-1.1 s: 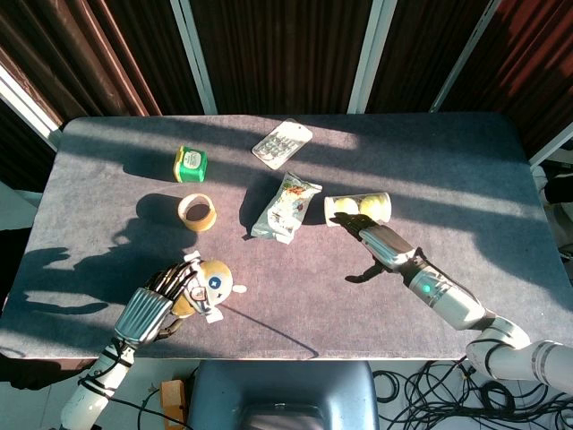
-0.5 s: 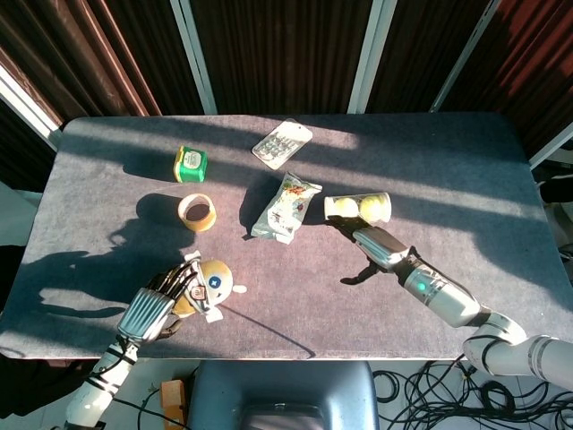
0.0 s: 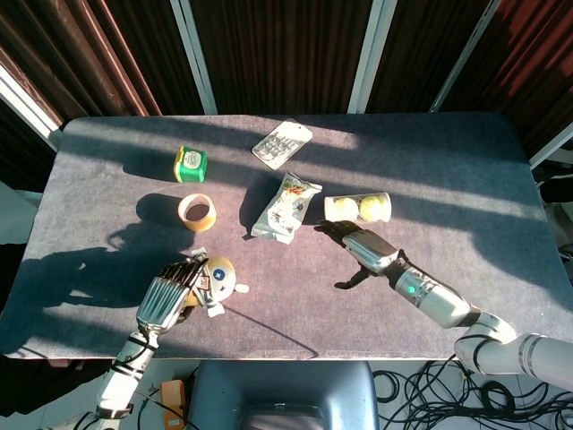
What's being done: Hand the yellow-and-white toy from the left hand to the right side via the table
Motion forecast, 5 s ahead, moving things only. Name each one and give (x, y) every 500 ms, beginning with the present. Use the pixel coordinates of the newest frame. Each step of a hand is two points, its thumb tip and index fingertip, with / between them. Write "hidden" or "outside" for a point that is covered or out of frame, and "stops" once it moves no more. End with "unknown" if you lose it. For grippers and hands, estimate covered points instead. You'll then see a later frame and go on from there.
yellow-and-white plush toy: (204, 285) (189, 281) (164, 279) (158, 281) (207, 284) (244, 287) (253, 290) (252, 291) (252, 291) (252, 289) (269, 276)
left robot hand: (192, 307)/(207, 260) (179, 306)/(189, 265) (153, 307)/(160, 265) (147, 310)/(153, 267) (196, 312)/(204, 269) (230, 313)/(241, 267) (236, 316)/(248, 262) (136, 317)/(145, 264) (72, 337)/(61, 279) (67, 336)/(53, 278) (68, 338)/(55, 279)
right robot hand: (335, 286)/(314, 228) (363, 290)/(347, 230) (426, 309)/(422, 247) (455, 322)/(457, 259) (455, 324)/(458, 260) (456, 324)/(459, 261) (457, 324)/(459, 262) (425, 319)/(422, 257) (332, 308)/(309, 252) (271, 316)/(242, 266) (283, 296)/(262, 255)

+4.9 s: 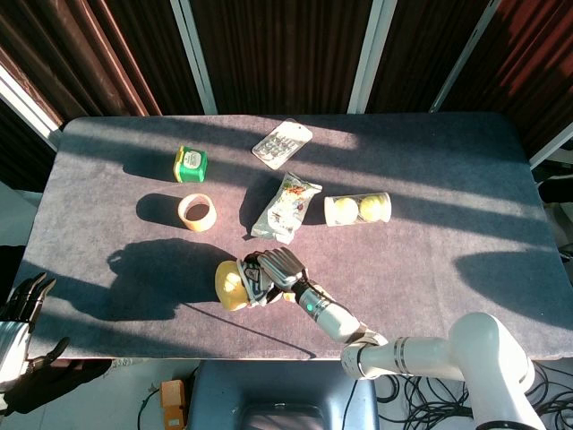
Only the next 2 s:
yellow-and-white plush toy: (252, 281) (333, 257) (399, 263) (420, 265) (419, 286)
left robot hand: (68, 339)/(56, 279) (67, 337)/(55, 279) (78, 339)/(71, 280) (79, 338)/(74, 280) (73, 338)/(64, 279)
right robot hand: (268, 299)/(245, 260) (346, 281)/(329, 235) (409, 292)/(399, 242) (432, 300)/(436, 240) (475, 319)/(495, 258)

